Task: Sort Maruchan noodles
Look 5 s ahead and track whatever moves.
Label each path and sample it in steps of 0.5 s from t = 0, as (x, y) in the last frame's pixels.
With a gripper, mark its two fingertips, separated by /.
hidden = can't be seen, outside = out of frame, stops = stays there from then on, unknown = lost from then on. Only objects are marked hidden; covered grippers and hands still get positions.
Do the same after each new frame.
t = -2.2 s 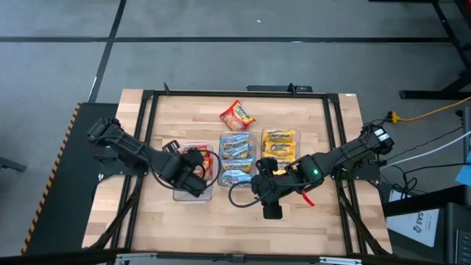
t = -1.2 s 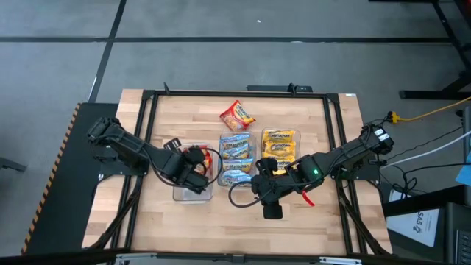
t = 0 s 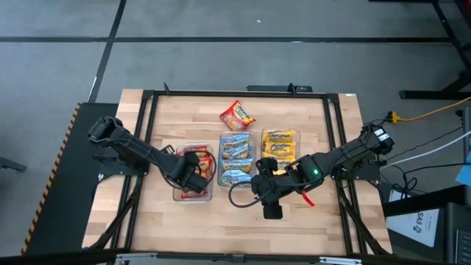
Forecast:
red Maruchan noodle packet: (237, 116) (237, 116) (237, 116) (237, 116) (237, 116) (237, 117) (237, 118) (236, 120) (234, 121) (232, 120) (226, 128)
robot's left gripper: (178, 165)/(180, 168) (179, 161)/(182, 164) (191, 137)/(193, 141) (214, 101)/(216, 105) (232, 86)/(234, 91) (241, 87)/(244, 91) (237, 99)/(241, 102) (237, 113)/(240, 116) (237, 117)/(238, 118) (234, 114)/(234, 114) (228, 119)/(228, 119)
robot's right gripper: (256, 199)/(255, 187) (250, 176)/(252, 164) (261, 152)/(265, 143) (291, 158)/(295, 149) (306, 191)/(311, 182) (301, 199)/(307, 190) (299, 198)/(305, 189) (300, 198)/(305, 190) (300, 201)/(305, 192) (300, 205)/(304, 195) (298, 209)/(302, 199)

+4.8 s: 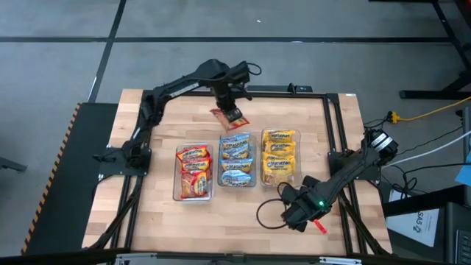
red Maruchan noodle packet: (230, 119) (219, 142) (209, 165) (202, 183) (197, 182) (189, 177) stops
robot's left gripper: (231, 115)/(231, 115) (220, 127)/(220, 127) (211, 158)/(211, 158) (198, 175)/(198, 175) (195, 178)/(195, 178) (184, 181)/(184, 181) (176, 192)/(176, 192) (163, 204)/(163, 204) stops
robot's right gripper: (298, 209)/(302, 199) (297, 210)/(301, 200) (297, 210)/(300, 200) (263, 217)/(265, 207) (242, 182)/(245, 172) (230, 183)/(230, 174) (222, 181)/(221, 173) (211, 177)/(210, 169) (210, 175)/(209, 165) (207, 177)/(206, 168) (207, 175)/(207, 170)

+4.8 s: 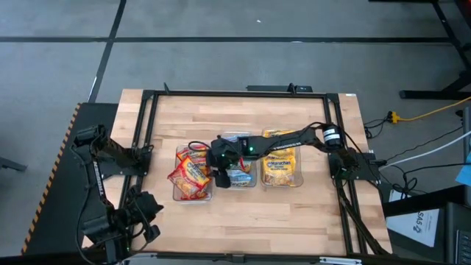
red Maruchan noodle packet: (188, 177) (188, 177) (188, 177) (188, 177) (188, 177) (189, 179) (190, 181) (191, 184) (191, 186) stops
red Maruchan noodle packet: (194, 183) (194, 183) (194, 183) (194, 183) (194, 183) (195, 179) (196, 174) stops
robot's right gripper: (207, 177)/(206, 168) (203, 171)/(203, 171) (205, 171)/(205, 167) (207, 174)/(206, 167) (206, 174)/(205, 168) (203, 172)/(203, 171) (199, 161)/(199, 161) (200, 155)/(200, 155) (198, 156)/(198, 156) (195, 158)/(195, 158) (195, 160)/(194, 153)

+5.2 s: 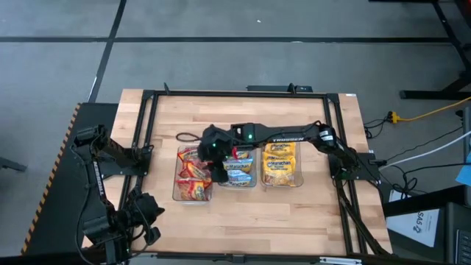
robot's left gripper: (164, 209)/(164, 209) (164, 209)/(164, 209) (165, 213)/(165, 213) (169, 210)/(169, 210) (183, 179)/(185, 182) (198, 179)/(199, 185) (203, 183)/(203, 188) (203, 182)/(204, 187) (204, 178)/(205, 184) stops
robot's right gripper: (202, 169)/(201, 163) (206, 179)/(205, 171) (203, 177)/(203, 169) (210, 183)/(209, 175) (250, 178)/(251, 169) (259, 199)/(259, 190) (268, 217)/(268, 207) (280, 220)/(279, 211) (290, 188)/(292, 179) (297, 185)/(300, 177) (292, 192)/(296, 185)

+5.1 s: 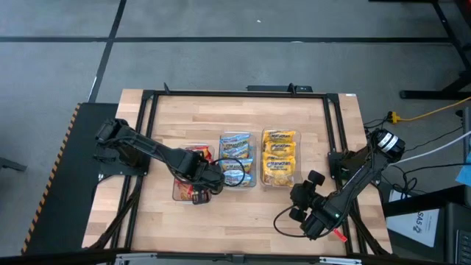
robot's left gripper: (204, 179)/(204, 184) (203, 183)/(203, 185) (201, 181)/(201, 181) (203, 177)/(203, 177) (208, 173)/(208, 173) (199, 179)/(199, 179) (192, 181)/(192, 181) (188, 185)/(190, 190) (173, 192)/(175, 197) (185, 179)/(188, 184) (189, 185)/(190, 189)

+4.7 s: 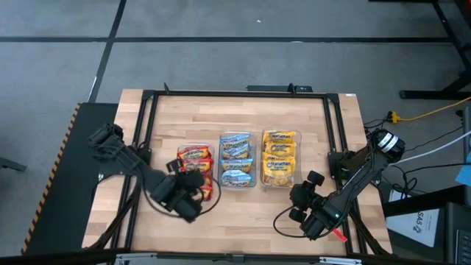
robot's left gripper: (192, 179)/(194, 183) (188, 182)/(190, 187) (182, 176)/(184, 181) (183, 176)/(183, 181) (184, 177)/(184, 182) (184, 177)/(185, 182) (185, 177)/(185, 183) (185, 178)/(185, 183) (185, 178)/(186, 183) (186, 179)/(186, 184) (200, 166)/(201, 171)
robot's right gripper: (292, 193)/(296, 186) (293, 193)/(296, 186) (292, 192)/(296, 185) (287, 205)/(289, 197) (281, 217)/(281, 207) (291, 240)/(282, 233) (310, 206)/(303, 199) (325, 204)/(318, 198) (312, 189)/(306, 182) (308, 184)/(303, 177) (308, 185)/(303, 177)

